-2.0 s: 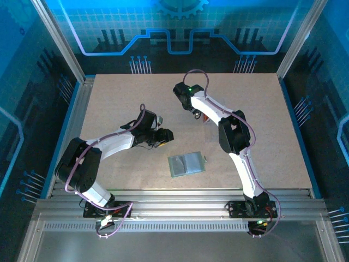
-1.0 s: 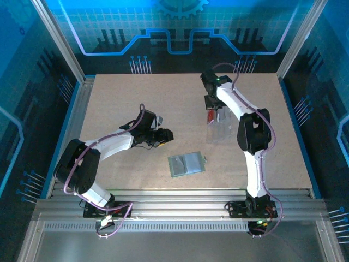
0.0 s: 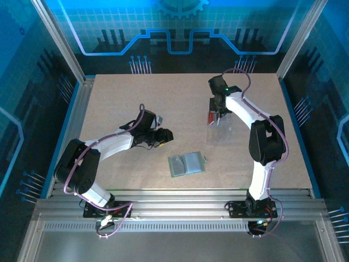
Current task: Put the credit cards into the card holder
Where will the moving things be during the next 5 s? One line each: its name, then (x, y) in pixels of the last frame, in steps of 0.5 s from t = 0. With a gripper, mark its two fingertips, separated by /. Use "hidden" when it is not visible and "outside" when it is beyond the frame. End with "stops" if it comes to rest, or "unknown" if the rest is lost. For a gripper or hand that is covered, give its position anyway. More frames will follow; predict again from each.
clear plastic card stand: (219, 127) (219, 127) (219, 128) (220, 129) (214, 129) (206, 130) stops
red credit card: (210, 117) (210, 117) (211, 118) (212, 119) (205, 119) (197, 120) (198, 122) stops
black credit card with gold print: (215, 117) (215, 117) (215, 117) (216, 119) (210, 119) (202, 120) stops
dark credit card with white edge: (218, 117) (218, 117) (219, 118) (220, 119) (213, 119) (205, 120) stops
robot's left gripper: (166, 138)/(172, 136) (169, 137)/(175, 135) (175, 134)/(179, 133) (194, 125)/(195, 125) (194, 126)/(195, 126) (195, 122)/(196, 122) stops
robot's right gripper: (221, 109)/(221, 109) (221, 109)/(221, 109) (221, 108)/(221, 108) (223, 111)/(223, 111) (215, 111)/(216, 111) (205, 115)/(205, 115) (207, 117)/(210, 118) (208, 119)/(212, 119) (205, 119)/(209, 120) stops

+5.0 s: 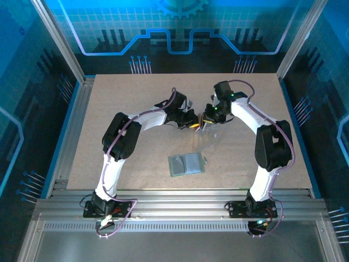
robot's right gripper: (206, 120)/(207, 120) (206, 119)/(207, 119) (207, 119)/(207, 119) (210, 117)/(211, 117) (212, 117)/(216, 119) (207, 117)/(212, 118) (207, 118)/(212, 118) (201, 112)/(205, 112) (203, 116)/(207, 116) stops

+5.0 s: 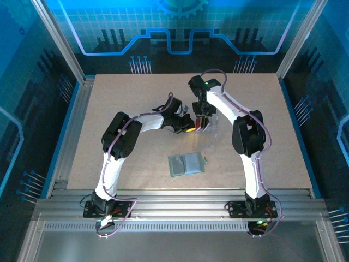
black credit card with gold print: (201, 122) (200, 122) (199, 122) (199, 122) (199, 121) (199, 119) (199, 112) (193, 139) (186, 148) (185, 151) (184, 153)
robot's left gripper: (194, 126)/(195, 125) (193, 127)/(194, 126) (192, 128)/(192, 128) (192, 128)/(192, 128) (191, 128)/(191, 128) (191, 126)/(191, 125) (183, 121)/(185, 120) (170, 149)/(177, 149) (167, 156)/(173, 156) stops
robot's right gripper: (202, 116)/(206, 116) (198, 115)/(202, 115) (201, 115)/(205, 115) (201, 116)/(205, 116) (200, 118)/(203, 118) (201, 117)/(201, 117) (202, 109)/(203, 109) (195, 134)/(195, 134) (190, 148)/(190, 148) (189, 148)/(189, 148) (188, 150)/(189, 150)

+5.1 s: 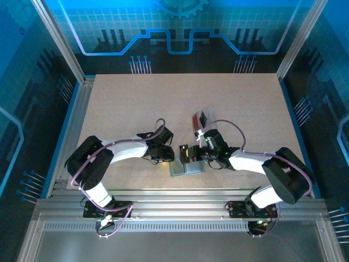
black credit card with gold print: (184, 154) (183, 157) (181, 163) (179, 164) (180, 164) (181, 164) (180, 165) (178, 167) stops
robot's right gripper: (188, 151)/(188, 151) (187, 155)/(187, 155) (186, 160)/(186, 160) (182, 163)/(183, 163) (182, 162)/(189, 161) (192, 158)/(192, 158) (187, 156)/(187, 156) (183, 159)/(183, 159) (178, 159)/(178, 159) (180, 156)/(180, 156) (181, 161)/(182, 161)

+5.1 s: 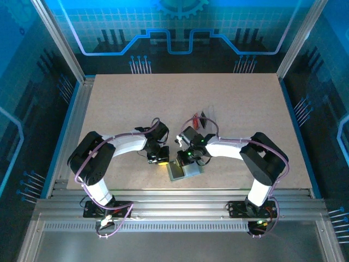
robot's left gripper: (165, 160)/(167, 160) (166, 160)/(166, 160) (166, 160)/(166, 160) (166, 160)/(166, 160) (166, 160)/(167, 160) (166, 161)/(167, 160) (165, 160)/(168, 159) (162, 152)/(167, 150) (157, 143)/(163, 141) (174, 123)/(179, 121) (186, 121)/(191, 118)
robot's right gripper: (180, 162)/(180, 162) (183, 158)/(187, 157) (189, 157)/(193, 155) (189, 157)/(189, 157) (184, 156)/(184, 156) (172, 163)/(178, 162) (172, 161)/(180, 160) (176, 161)/(179, 161) (177, 149)/(185, 147) (202, 115)/(213, 112) (203, 116)/(213, 112)

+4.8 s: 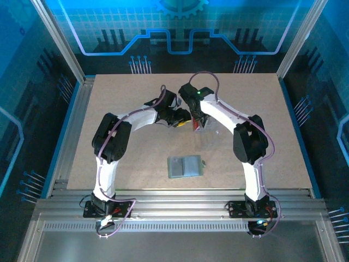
clear plastic card stand: (207, 131) (207, 131) (207, 131) (208, 131) (208, 131) (209, 131) (211, 131) (215, 131) stops
red credit card: (195, 123) (195, 123) (196, 123) (197, 123) (197, 123) (198, 123) (201, 123) (205, 123) stops
dark credit card with white edge: (203, 121) (203, 121) (204, 121) (204, 121) (205, 121) (205, 121) (208, 120) (212, 120) stops
robot's left gripper: (184, 120)/(189, 117) (190, 122)/(195, 120) (190, 124)/(195, 122) (190, 124)/(194, 122) (190, 124)/(194, 122) (190, 124)/(194, 122) (190, 124)/(194, 122) (190, 124)/(194, 122) (190, 124)/(194, 122) (190, 124)/(194, 122) (186, 126)/(191, 124)
robot's right gripper: (203, 115)/(213, 112) (203, 118)/(213, 114) (207, 116)/(213, 113) (203, 118)/(211, 114) (206, 118)/(212, 115) (207, 118)/(211, 115) (209, 116)/(211, 115) (210, 114)/(211, 114) stops

